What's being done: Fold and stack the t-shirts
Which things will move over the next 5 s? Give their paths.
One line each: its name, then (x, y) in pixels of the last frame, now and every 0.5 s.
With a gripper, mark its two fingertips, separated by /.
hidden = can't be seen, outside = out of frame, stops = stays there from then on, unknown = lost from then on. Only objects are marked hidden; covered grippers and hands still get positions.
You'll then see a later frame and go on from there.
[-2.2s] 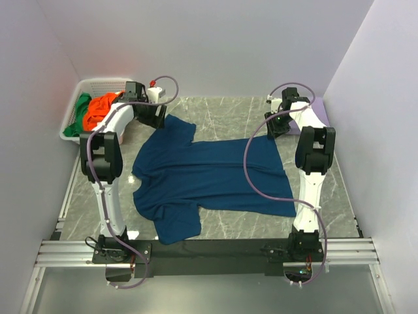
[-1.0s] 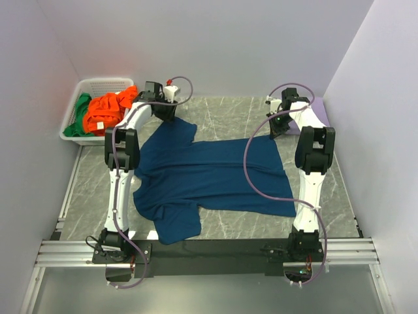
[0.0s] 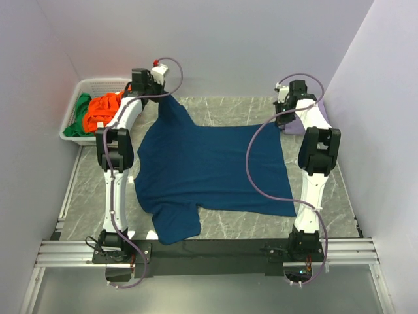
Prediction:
dark blue t-shirt: (204, 168) (204, 164) (205, 165) (206, 176) stops
robot's left gripper: (165, 95)/(165, 95) (164, 92)/(164, 92) (158, 103)/(158, 103) (157, 141)/(157, 141) (158, 166)/(158, 166) (154, 154)/(154, 154) (150, 168)/(154, 172) (161, 152)/(167, 158) (170, 157)/(176, 162) (167, 153)/(173, 157) (166, 153)/(171, 156)
robot's right gripper: (276, 125)/(276, 125) (277, 120)/(277, 120) (279, 121)/(279, 121) (280, 136)/(280, 136) (280, 145)/(280, 145) (282, 150)/(282, 150) (283, 157)/(289, 154) (277, 150)/(282, 148) (276, 157)/(280, 155) stops

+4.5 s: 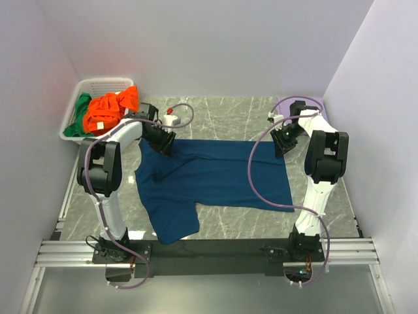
dark blue t-shirt: (206, 178) (206, 178) (206, 178) (206, 178) (206, 178) (206, 177) (206, 167) (205, 160) stops
robot's left gripper: (167, 152)/(172, 156) (166, 153)/(171, 156) (174, 156)/(174, 156) (182, 177)/(184, 179) (161, 144)/(165, 147) (153, 146)/(158, 147) (154, 132)/(159, 133) (148, 130)/(158, 134) (150, 178)/(154, 181) (145, 191)/(148, 194) (142, 181)/(148, 190)
robot's right gripper: (276, 157)/(279, 155) (276, 158)/(279, 156) (276, 158)/(279, 157) (277, 155)/(280, 154) (272, 147)/(274, 146) (270, 147)/(272, 146) (269, 136)/(271, 135) (267, 135)/(277, 130) (273, 181)/(276, 179) (275, 181)/(277, 179) (278, 177)/(282, 172)

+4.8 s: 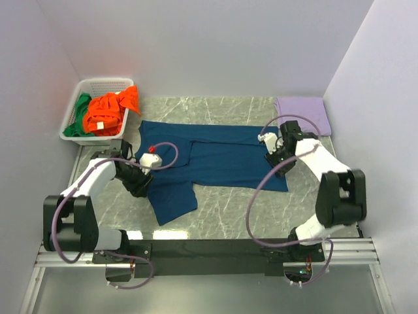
robot's left gripper: (141, 188)/(147, 195) (144, 181)/(149, 190) (147, 186)/(152, 196) (152, 190)/(154, 194) (149, 196)/(149, 196) (148, 195)/(148, 195) (148, 187)/(148, 187) (149, 188)/(149, 188) (149, 188)/(149, 188) (145, 186)/(145, 186) (147, 162)/(147, 162)
robot's right gripper: (277, 176)/(281, 173) (278, 195)/(282, 189) (283, 192)/(283, 192) (284, 191)/(284, 191) (285, 187)/(285, 187) (287, 186)/(287, 186) (283, 188)/(286, 184) (281, 196)/(284, 189) (284, 191)/(284, 191) (285, 185)/(285, 185) (283, 169)/(283, 169)

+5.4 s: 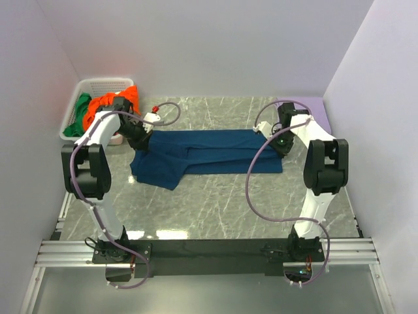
dark blue t-shirt: (203, 154) (204, 152) (204, 152) (204, 152) (205, 156) (208, 167) stops
robot's left gripper: (149, 150)/(149, 150) (149, 147)/(149, 147) (144, 142)/(148, 146) (138, 157)/(140, 158) (138, 169)/(138, 169) (133, 174)/(138, 177) (165, 190)/(168, 199) (177, 191)/(179, 198) (171, 186)/(171, 186) (171, 145)/(171, 145) (162, 128)/(166, 134)
robot's right gripper: (281, 157)/(281, 157) (279, 152)/(279, 152) (277, 151)/(282, 145) (271, 163)/(273, 162) (272, 168)/(274, 167) (276, 179)/(279, 177) (272, 173)/(276, 170) stops

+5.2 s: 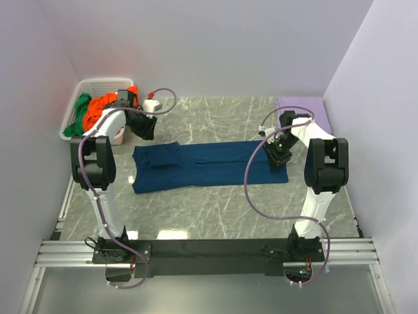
robot's left gripper: (149, 134)/(154, 139) (147, 143)/(153, 145) (149, 144)/(153, 145) (147, 146)/(152, 147) (146, 145)/(151, 146) (147, 146)/(151, 146) (150, 147)/(150, 147) (149, 139)/(149, 139) (150, 142)/(150, 142) (162, 168)/(162, 168) (159, 166)/(162, 170)
robot's right gripper: (271, 172)/(275, 170) (266, 167)/(269, 166) (207, 135)/(211, 134) (173, 146)/(178, 143) (171, 143)/(176, 140) (172, 146)/(177, 144) (177, 145)/(177, 145) (185, 138)/(185, 138) (186, 143)/(186, 143) (193, 144)/(193, 144) (210, 137)/(213, 136)

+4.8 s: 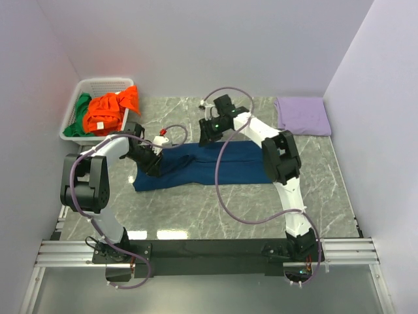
dark blue t-shirt: (208, 164) (208, 164) (207, 166) (206, 171) (206, 171) (206, 171) (206, 171) (207, 171) (207, 171) (209, 173) (212, 175)
robot's left gripper: (158, 173)/(160, 176) (175, 152)/(178, 155) (174, 163)/(177, 164) (159, 153)/(165, 156) (141, 172)/(147, 172) (132, 177)/(139, 177) (135, 178)/(140, 178) (132, 178)/(132, 178) (130, 172)/(133, 172) (151, 169)/(152, 169) (162, 126)/(164, 126)
robot's right gripper: (200, 145)/(203, 144) (239, 145)/(240, 145) (251, 166)/(252, 166) (253, 185)/(254, 184) (254, 165)/(255, 164) (257, 169)/(258, 168) (259, 169)/(260, 169) (261, 169)/(262, 168) (261, 169)/(262, 168) (265, 179)/(265, 179) (250, 200)/(251, 199)

